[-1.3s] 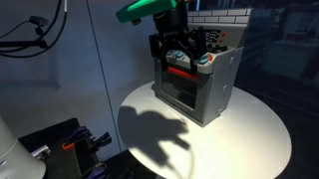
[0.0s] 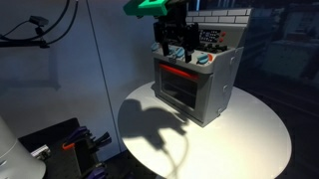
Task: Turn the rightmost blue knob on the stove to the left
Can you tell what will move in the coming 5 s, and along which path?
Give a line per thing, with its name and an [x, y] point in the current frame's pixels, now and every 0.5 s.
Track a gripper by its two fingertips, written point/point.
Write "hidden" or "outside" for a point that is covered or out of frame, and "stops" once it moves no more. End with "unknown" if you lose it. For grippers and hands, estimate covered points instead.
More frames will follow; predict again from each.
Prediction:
black two-finger gripper: [166, 55]/[188, 62] [171, 54]/[190, 62] [176, 53]/[192, 62] [183, 52]/[196, 62] [190, 52]/[199, 62] [193, 53]/[200, 62] [195, 53]/[201, 62] [197, 53]/[202, 62] [198, 53]/[202, 63] stops

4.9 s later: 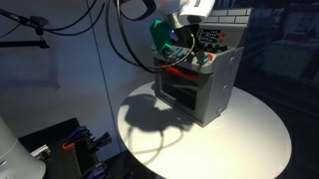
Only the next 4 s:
black two-finger gripper: [199, 54]/[202, 64] [202, 57]/[202, 63] [203, 58]/[203, 62] [203, 57]/[203, 62] [202, 57]/[204, 61] [199, 56]/[207, 61] [192, 55]/[208, 62] [179, 56]/[198, 65] [163, 60]/[183, 70]

